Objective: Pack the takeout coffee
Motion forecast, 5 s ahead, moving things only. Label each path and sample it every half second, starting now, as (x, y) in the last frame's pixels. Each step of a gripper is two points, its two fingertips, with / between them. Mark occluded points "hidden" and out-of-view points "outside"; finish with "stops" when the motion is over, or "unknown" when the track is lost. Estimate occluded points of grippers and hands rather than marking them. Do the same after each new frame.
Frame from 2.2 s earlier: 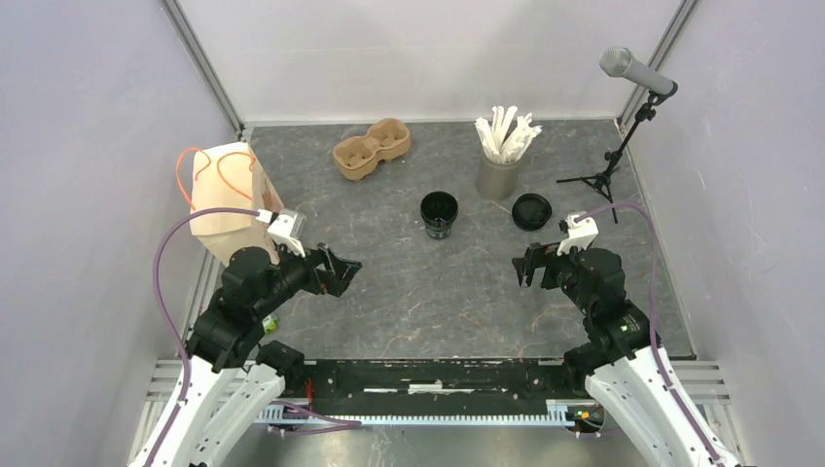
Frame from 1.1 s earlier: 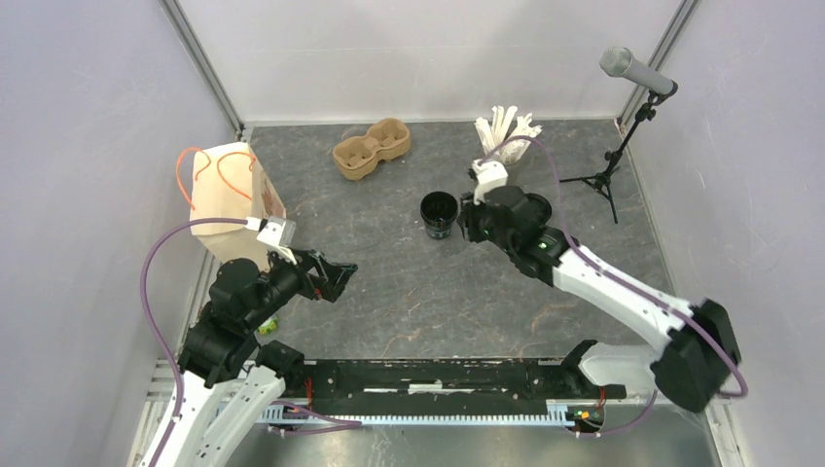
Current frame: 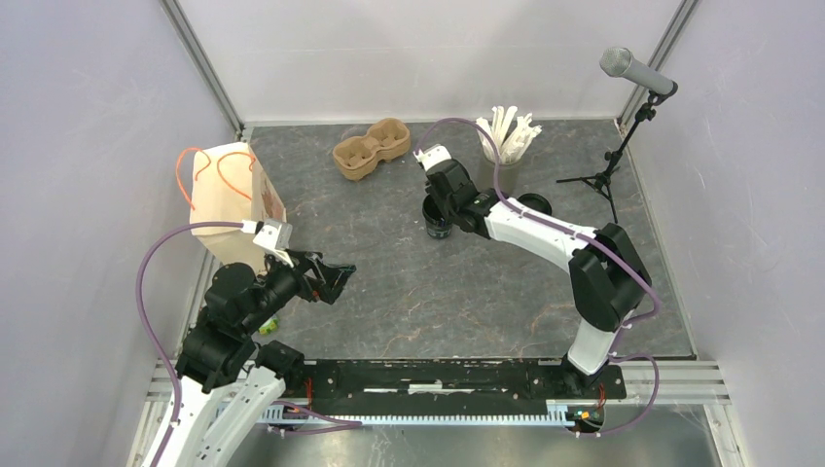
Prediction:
black coffee cup: (438, 213) (438, 213) (440, 212) (454, 206) (465, 199) (468, 193) (466, 214) (453, 273) (451, 292) stops
black coffee cup: (438, 217) (438, 217) (440, 216) (454, 210) (465, 206) stops
robot's right gripper: (451, 201)/(458, 196) (454, 199)/(460, 196) (457, 198)/(457, 198) (479, 191)/(479, 191) (483, 186)/(483, 186) (484, 171)/(484, 171) (482, 207)/(482, 207) (466, 284)/(466, 284) (482, 254)/(491, 250) (539, 215)/(546, 215) (555, 211)/(559, 213)

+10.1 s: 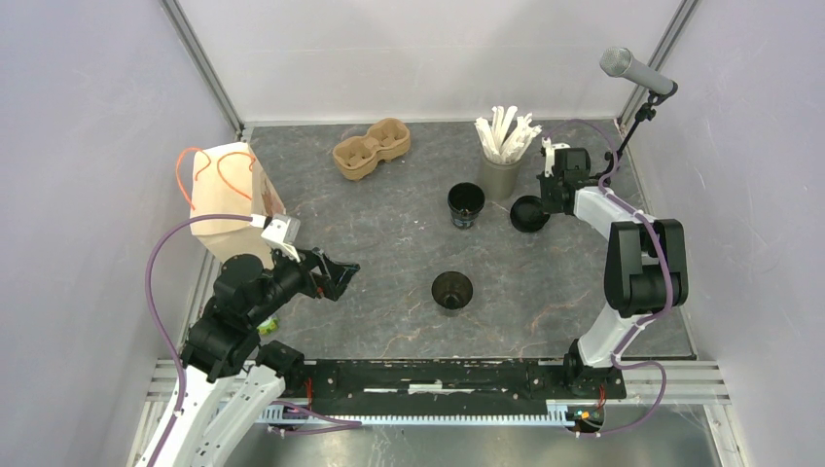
robot's right gripper: (550, 206)/(550, 206) (552, 198)/(552, 198) (552, 200)/(552, 200) (553, 202)/(553, 202) (551, 200)/(551, 200) (550, 200)/(550, 200) (526, 207)/(532, 205) (515, 206)/(519, 205) (514, 209)/(516, 209) stops

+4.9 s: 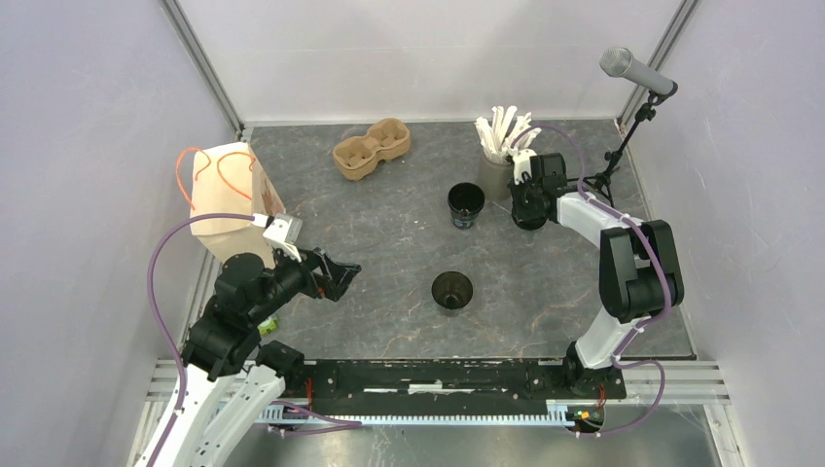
robot's right gripper: (515, 211)/(515, 211) (519, 203)/(519, 203) (513, 212)/(518, 210) (515, 217)/(517, 216) (513, 216)/(515, 215) (511, 214)/(513, 214) (512, 213)/(512, 213) (517, 200)/(517, 200) (515, 207)/(515, 207) (524, 208)/(524, 208) (541, 201)/(547, 200)

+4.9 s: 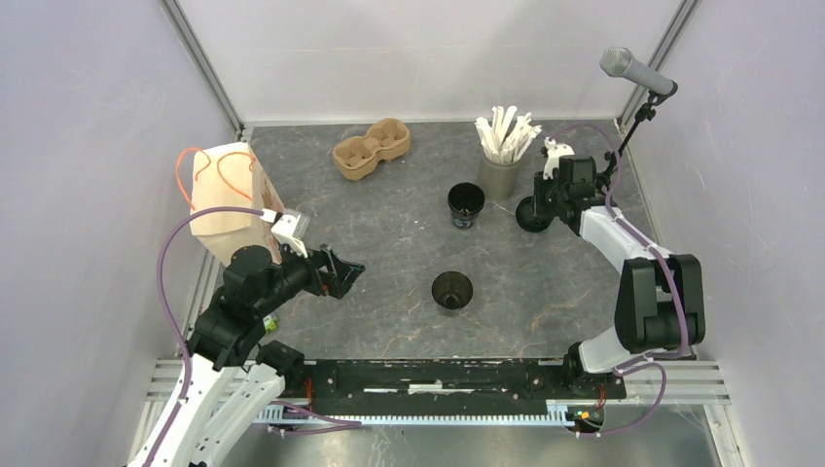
robot's left gripper: (333, 255)/(363, 264) (334, 256)/(363, 265) (334, 256)/(364, 265) (335, 256)/(364, 265) (335, 256)/(364, 265) (335, 256)/(364, 265) (335, 256)/(364, 265) (335, 256)/(364, 265) (336, 257)/(365, 266) (347, 256)/(374, 263) (384, 226)/(409, 231)
robot's right gripper: (533, 204)/(539, 204) (556, 204)/(561, 204) (553, 209)/(557, 209) (554, 209)/(557, 209) (553, 210)/(556, 210) (554, 211)/(554, 211) (556, 209)/(556, 209) (559, 200)/(559, 200) (550, 203)/(550, 203) (561, 201)/(561, 201) (553, 203)/(553, 203)

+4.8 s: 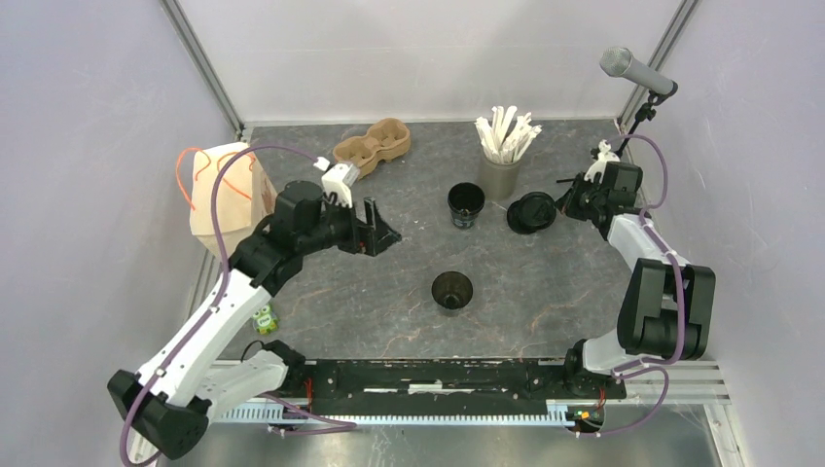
black cup lid: (538, 210) (526, 208) (523, 210) (523, 209) (523, 209) (525, 209) (523, 206) (499, 209) (447, 239) (401, 268) (392, 283)
black cup lid: (536, 212) (525, 210) (523, 212) (523, 212) (524, 212) (526, 212) (534, 221) (545, 229) (549, 231) stops
robot's left gripper: (373, 230)/(399, 235) (404, 218)/(429, 221) (451, 200)/(473, 199) (489, 204)/(508, 200) (499, 208)/(516, 204) (507, 204)/(511, 203) (507, 204)/(507, 204) (494, 177)/(494, 177) (438, 191)/(438, 191) (379, 259)/(379, 259) (373, 271)/(373, 271)
robot's right gripper: (556, 203)/(556, 203) (547, 201)/(547, 201) (544, 203)/(544, 203) (544, 204)/(544, 204) (543, 202)/(543, 202) (544, 202)/(544, 202) (544, 206)/(546, 207) (553, 201)/(559, 203) (569, 224)/(581, 229) (564, 233)/(572, 235) (569, 236)/(569, 236)

